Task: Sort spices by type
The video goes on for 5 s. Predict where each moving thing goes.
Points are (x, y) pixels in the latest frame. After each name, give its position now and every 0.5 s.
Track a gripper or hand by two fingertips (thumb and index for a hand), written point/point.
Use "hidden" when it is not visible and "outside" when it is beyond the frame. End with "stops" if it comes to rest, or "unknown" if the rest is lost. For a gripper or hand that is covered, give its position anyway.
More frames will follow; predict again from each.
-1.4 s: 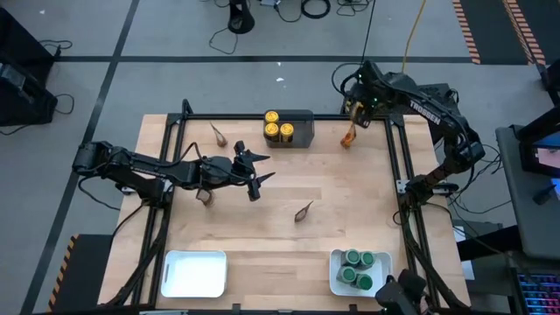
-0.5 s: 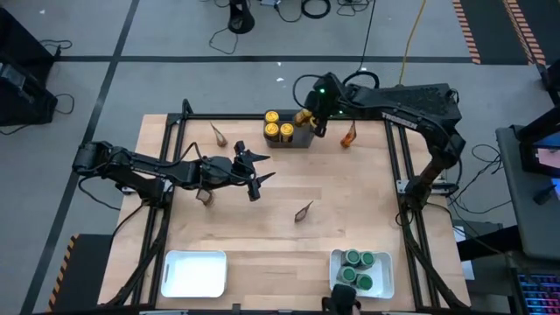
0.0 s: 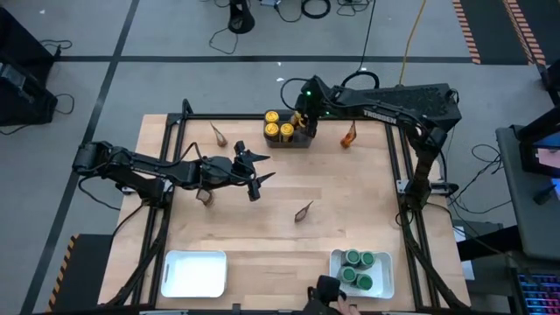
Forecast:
yellow-lidded spice jar: (297, 120) (293, 120) (288, 121) stops
hand on the right: (333, 310)/(339, 297) (326, 305)/(332, 291) (319, 301)/(324, 286) outside outside outside outside outside outside outside outside
robot's left gripper: (270, 157)/(275, 172) (270, 158)/(275, 173) (270, 158)/(274, 173) (270, 158)/(274, 173) (270, 160)/(274, 176) (277, 175)/(278, 191) (287, 199)/(288, 216) (302, 206)/(302, 223) (305, 201)/(308, 217) (303, 198)/(306, 212) (304, 199)/(305, 206)
robot's right gripper: (302, 119)/(305, 109) (295, 121)/(297, 111) (290, 123)/(292, 112) (290, 124)/(293, 110) (307, 117)/(312, 102) (337, 142)/(344, 128) (341, 174)/(348, 159) (340, 177)/(346, 162) (335, 190)/(338, 173) (334, 195)/(337, 178) (334, 195)/(337, 178)

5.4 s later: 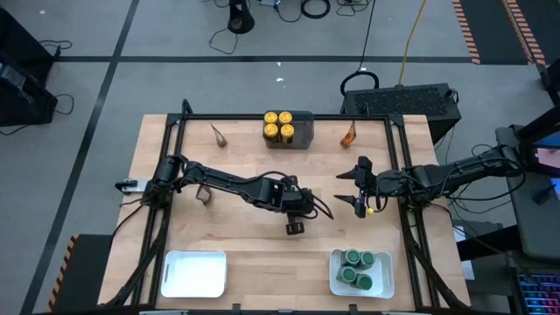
brown spice pouch: hidden hidden (230, 255) hidden hidden hidden hidden (211, 289) stops
robot's left gripper: (304, 207)/(304, 207) (284, 220)/(284, 221) (229, 251)/(229, 251) (206, 278)/(206, 278) (212, 282)/(212, 282) (214, 289)/(214, 291) (211, 280)/(211, 288) (205, 290)/(204, 301) (210, 239)/(211, 250) (195, 185)/(202, 191) (193, 176)/(200, 183)

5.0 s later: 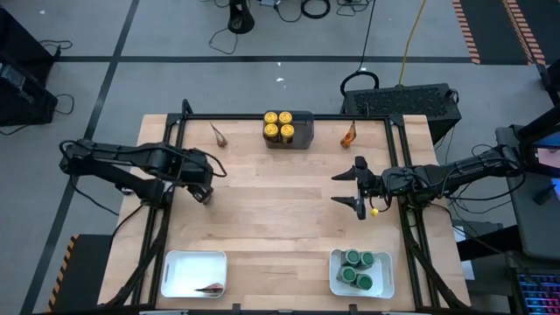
reddish-brown spice pouch: (204, 192) (204, 192) hidden hidden hidden (207, 211) (199, 244) (201, 267) (209, 274) (212, 279) (213, 278)
robot's left gripper: (193, 176)/(200, 183) (192, 181)/(198, 187) (197, 187)/(203, 192) (201, 187)/(205, 192) (202, 190)/(203, 190) (208, 204)/(208, 204) (192, 241)/(192, 242) (198, 263)/(198, 263) (208, 273)/(208, 273) (212, 275)/(212, 275) (212, 273)/(212, 276)

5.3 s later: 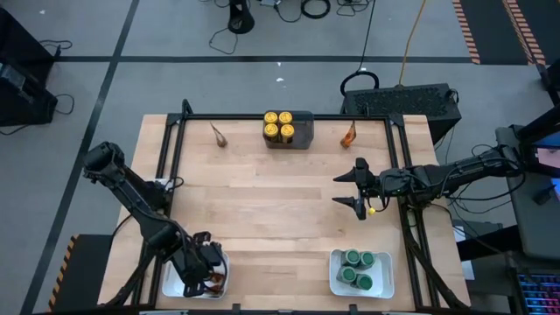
tan spice pouch: (220, 136) (220, 136) (220, 136) hidden hidden (220, 136) (220, 136) (221, 137) (227, 139) (214, 172) (213, 224)
robot's left gripper: (214, 270)/(213, 276) (209, 271)/(208, 277) (224, 203)/(225, 208) (221, 135)/(220, 141) (215, 120)/(213, 126) (211, 120)/(208, 125) (214, 125)/(210, 129) (213, 130)/(212, 131) (218, 131)/(217, 131) (204, 161)/(204, 161) (197, 212)/(197, 212)

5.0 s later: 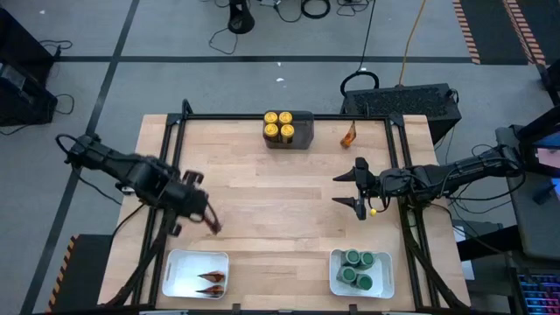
robot's left gripper: (197, 212)/(197, 212) (176, 248)/(176, 248) (168, 268)/(168, 268) (175, 280)/(175, 280) (175, 282)/(175, 282) (175, 282)/(175, 282) (168, 271)/(168, 271) (178, 267)/(178, 267) (175, 280)/(175, 280) (182, 279)/(182, 280) (181, 272)/(179, 277)

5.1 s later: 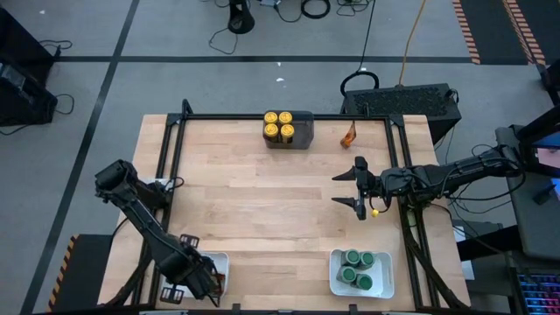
orange spice pouch: (349, 136) (349, 136) (349, 136) (349, 136) hidden hidden (340, 145) (323, 171) (299, 200) (292, 214) (290, 214)
robot's left gripper: (181, 271)/(179, 276) (203, 249)/(202, 255) (229, 212)/(228, 218) (221, 201)/(220, 207) (221, 203)/(221, 208) (221, 203)/(221, 208) (221, 203)/(221, 208) (237, 201)/(237, 207) (269, 201)/(269, 207) (286, 208)/(286, 213) (288, 208)/(288, 213)
robot's right gripper: (332, 198)/(332, 180) (332, 185)/(334, 167) (360, 129)/(374, 121) (348, 129)/(361, 122) (345, 138)/(357, 132) (348, 138)/(352, 136) (347, 142)/(347, 142) (325, 173)/(325, 173) (303, 199)/(303, 199) (295, 212)/(295, 212) (292, 212)/(292, 212)

